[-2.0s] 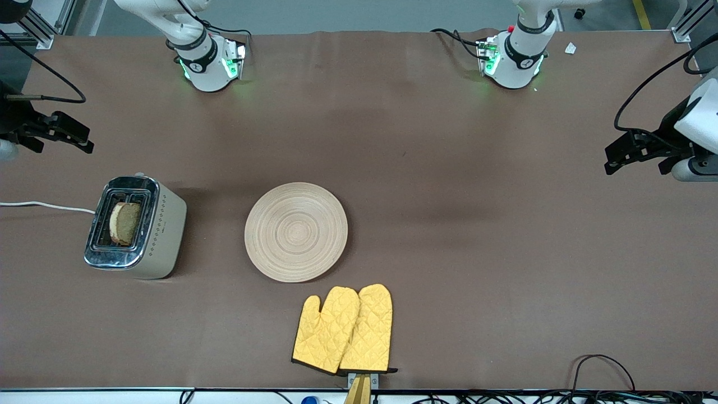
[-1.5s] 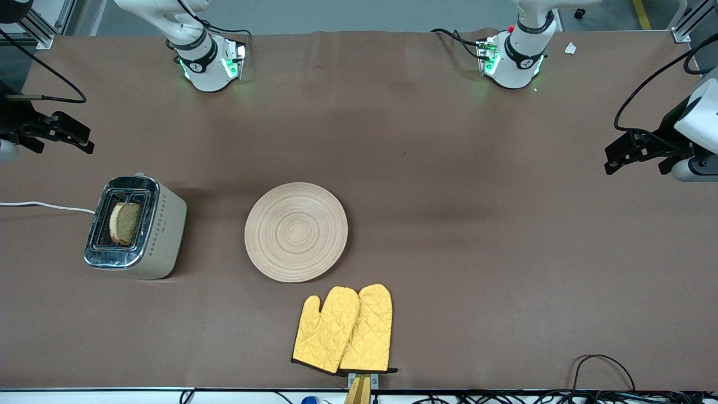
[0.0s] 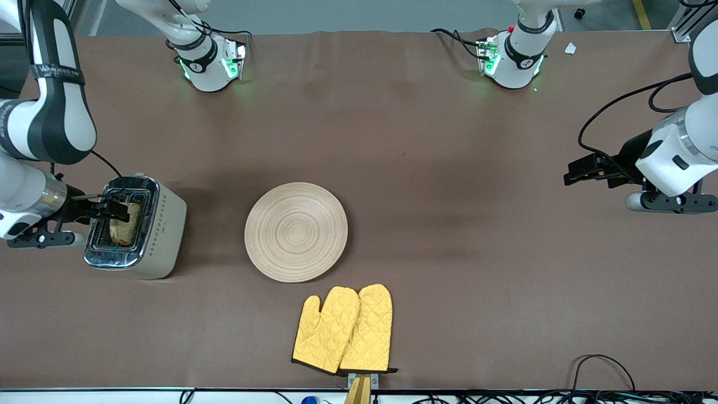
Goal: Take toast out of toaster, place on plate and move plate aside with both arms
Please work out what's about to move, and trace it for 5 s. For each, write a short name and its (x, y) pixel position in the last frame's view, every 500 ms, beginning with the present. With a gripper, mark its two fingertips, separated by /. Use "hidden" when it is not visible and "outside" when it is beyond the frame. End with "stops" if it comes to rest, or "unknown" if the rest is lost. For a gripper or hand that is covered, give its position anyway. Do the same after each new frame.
slice of toast: (127, 223) (127, 223) (125, 223) (134, 222) (233, 221) (296, 227) (301, 232) (281, 235) (275, 235) stops
robot's left gripper: (566, 181)/(606, 184) (536, 173)/(576, 178) (494, 197)/(526, 200) (437, 217)/(463, 219) (393, 234)/(413, 233) (372, 240)/(391, 238) (369, 243)/(388, 240) (355, 239)/(375, 238) (346, 230)/(366, 234) (333, 226)/(354, 231) (329, 227)/(344, 230)
robot's right gripper: (89, 221)/(125, 219) (112, 223)/(136, 221) (116, 223)/(121, 222) (116, 215)/(121, 214) (226, 216)/(230, 217) (295, 221)/(299, 222) (290, 227)/(294, 227) (259, 229)/(263, 230) (219, 214)/(242, 218) (123, 191)/(157, 194) (60, 158)/(100, 159)

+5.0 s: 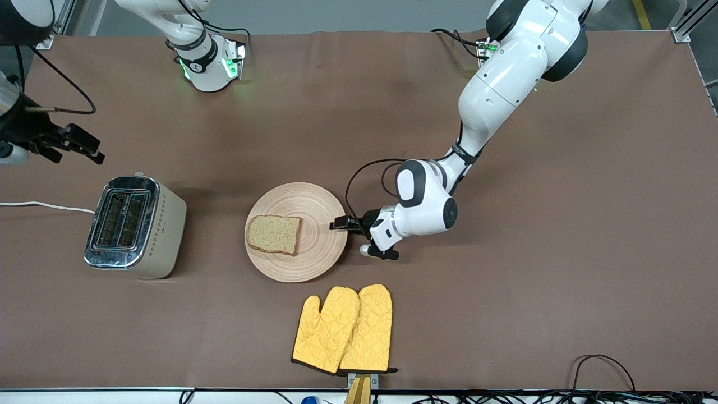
slice of toast: (275, 235) (274, 236) (287, 238) (351, 239) (422, 241) (472, 241) (487, 240) stops
round wooden plate: (296, 232) (296, 234) (309, 236) (374, 239) (447, 241) (495, 240) (510, 239) stops
robot's left gripper: (329, 227)/(346, 231) (332, 230)/(335, 231) (338, 236)/(340, 237) (397, 242)/(399, 242) (503, 248)/(504, 249) (542, 245)/(542, 246) (554, 241)/(554, 243) (584, 245)/(596, 256) (593, 241)/(625, 260) (573, 195)/(619, 208) (598, 172)/(648, 182)
robot's right gripper: (62, 160)/(101, 161) (26, 143)/(73, 143) (16, 160)/(67, 160) (22, 152)/(71, 152) (30, 151)/(78, 150) (28, 159)/(76, 159) (29, 159)/(77, 159) (27, 159)/(76, 158) (15, 156)/(65, 156) stops

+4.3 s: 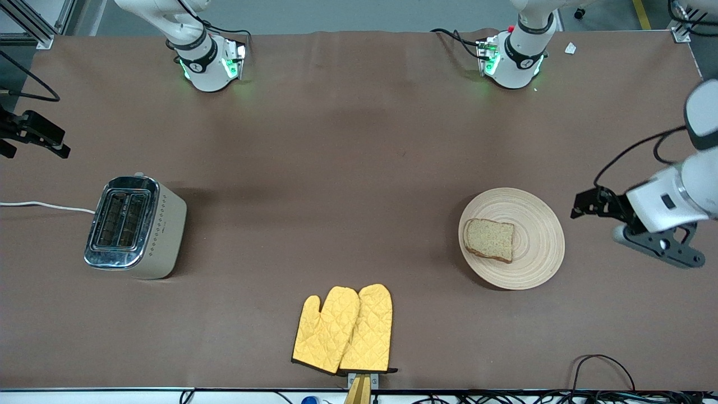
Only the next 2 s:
robot's left gripper: (574, 216)/(615, 233) (587, 174)/(636, 185) (602, 173)/(651, 182) (596, 160)/(649, 169) (605, 155)/(657, 162)

